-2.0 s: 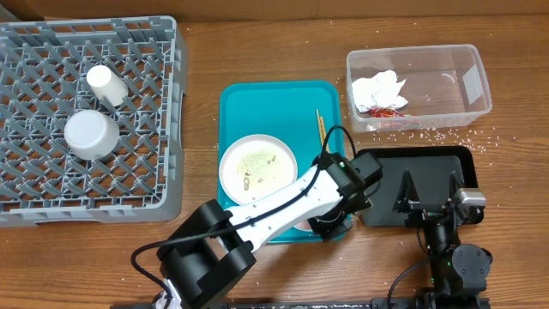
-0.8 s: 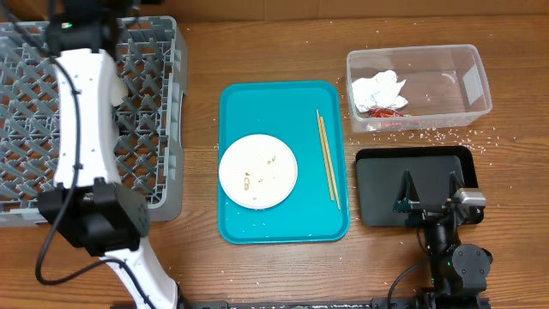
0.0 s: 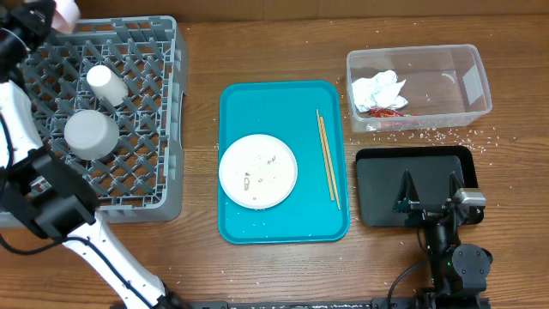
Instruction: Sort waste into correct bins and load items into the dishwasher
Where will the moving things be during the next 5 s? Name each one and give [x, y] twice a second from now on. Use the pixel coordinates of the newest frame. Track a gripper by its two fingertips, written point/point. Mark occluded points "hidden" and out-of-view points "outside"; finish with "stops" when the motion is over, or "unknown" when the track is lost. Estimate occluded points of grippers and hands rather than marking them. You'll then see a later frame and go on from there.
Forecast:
small pink bowl: [63, 14] [78, 24] [85, 29] [78, 35] [74, 53] [75, 74] stops
robot's left gripper: [54, 2]/[55, 2] [75, 20]/[75, 20] [81, 26]/[81, 26] [72, 38]/[72, 38] [49, 51]/[50, 46] [12, 69]/[11, 63] [63, 18]/[66, 14] [200, 62]/[242, 72] [294, 105]/[313, 108] [310, 113]/[349, 115] [314, 130]/[325, 128]

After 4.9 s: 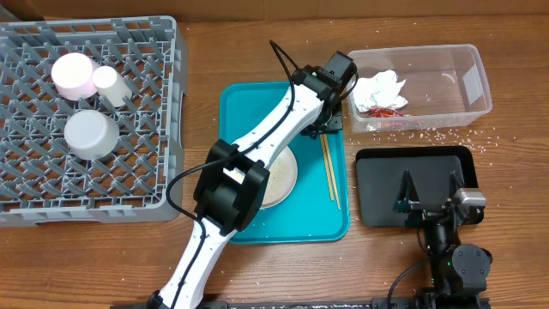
wooden chopstick: [325, 154] [325, 154] [325, 154] [325, 155] [306, 144] [261, 117] [215, 90] [181, 86] [156, 88] [158, 93] [160, 96]
robot's left gripper: [313, 129]/[327, 127] [313, 134]/[323, 132] [311, 133]/[321, 131] [312, 133]/[322, 132] [314, 135]/[319, 134] [309, 126]/[309, 126] [244, 46]/[244, 46] [146, 50]/[146, 50] [144, 52]/[164, 50] [183, 47]/[198, 42] [292, 94]/[317, 90]

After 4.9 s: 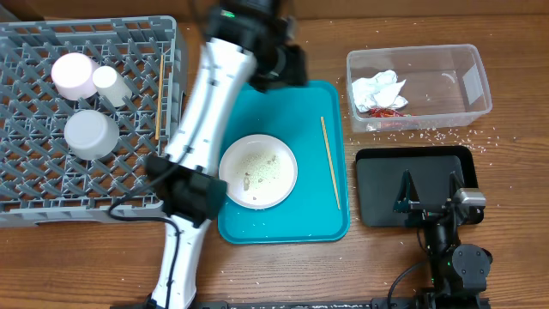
wooden chopstick: [330, 163] [330, 163] [330, 163] [330, 163] [327, 164] [300, 155] [214, 116] [144, 88] [160, 89] [161, 95] [160, 96]
robot's left gripper: [283, 87]/[308, 83] [312, 121]/[332, 116] [313, 123]/[330, 117] [314, 136]/[329, 132] [317, 141]/[324, 139] [315, 139]/[315, 139] [238, 62]/[238, 62] [144, 53]/[144, 53] [141, 55]/[164, 54] [110, 39]/[152, 22] [79, 67]/[108, 31]

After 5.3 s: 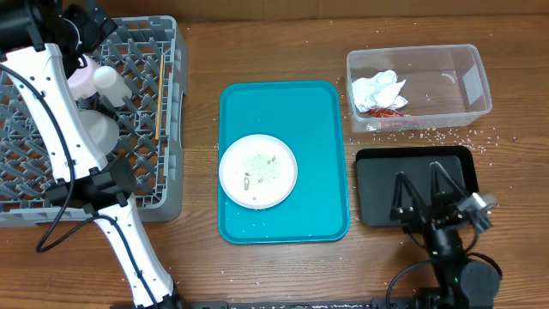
pale pink plate: [258, 172] [258, 172] [258, 172] [258, 172] [258, 172] [258, 172] [258, 172] [258, 172] [264, 165] [271, 160] [282, 152]
rice and food scraps: [259, 170] [259, 170] [259, 170] [259, 170] [259, 170] [259, 170] [259, 170] [259, 170] [266, 166] [273, 161] [283, 154]
robot's left gripper: [82, 62]/[112, 27] [52, 73]/[85, 38] [42, 87]/[75, 52] stops
robot's right gripper: [401, 173]/[433, 163] [437, 168]/[471, 144] [314, 88]/[354, 78] [227, 138]/[261, 123] [214, 176]/[231, 166] [220, 186]/[230, 180] [221, 194]/[230, 188] [227, 195]/[235, 189] [233, 181]/[234, 180] [237, 171]/[237, 171] [258, 170]/[258, 170]

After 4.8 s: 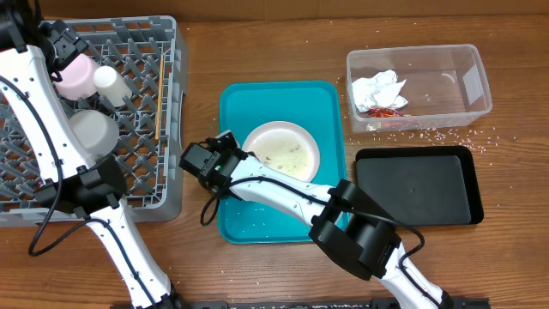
pale pink plate: [280, 156] [287, 144] [295, 126] [354, 108] [406, 114] [417, 122] [422, 133] [429, 146] [429, 153] [416, 149] [416, 150]
rice and food scraps: [281, 158] [287, 147] [297, 134] [354, 119] [400, 130] [412, 139] [416, 148] [423, 159] [425, 170] [415, 177] [417, 182]
robot's right gripper: [250, 170]/[250, 170] [256, 161]/[256, 160] [263, 144]/[264, 144] [317, 101]/[317, 101] [380, 87]/[380, 87] [399, 87]/[399, 87] [408, 104]/[408, 104] [416, 100]/[416, 100] [418, 111]/[418, 111] [403, 114]/[403, 114] [413, 112]/[413, 112]

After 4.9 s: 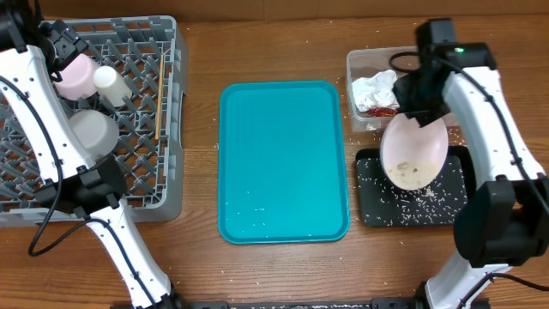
pale pink plate: [414, 149] [422, 154] [420, 158] [428, 155] [436, 156] [438, 154] [435, 148] [429, 136] [368, 84] [258, 51] [184, 75]
rice and food scraps: [415, 180] [424, 191] [425, 193] [428, 191] [431, 190] stops
robot's left gripper: [42, 87]/[75, 52] [42, 87]/[75, 52] [42, 87]/[75, 52] [42, 87]/[75, 52] [42, 87]/[75, 52] [42, 87]/[75, 52] [42, 87]/[75, 52] [42, 87]/[75, 52] [42, 87]/[75, 52] [42, 87]/[75, 52] [58, 82]/[89, 47]
robot's right gripper: [407, 111]/[407, 111] [417, 115]/[417, 115] [420, 120]/[420, 120] [446, 115]/[446, 115] [438, 119]/[438, 119] [452, 118]/[452, 118] [447, 120]/[447, 120] [448, 115]/[448, 115] [380, 66]/[380, 66] [254, 45]/[254, 45] [183, 73]/[183, 73]

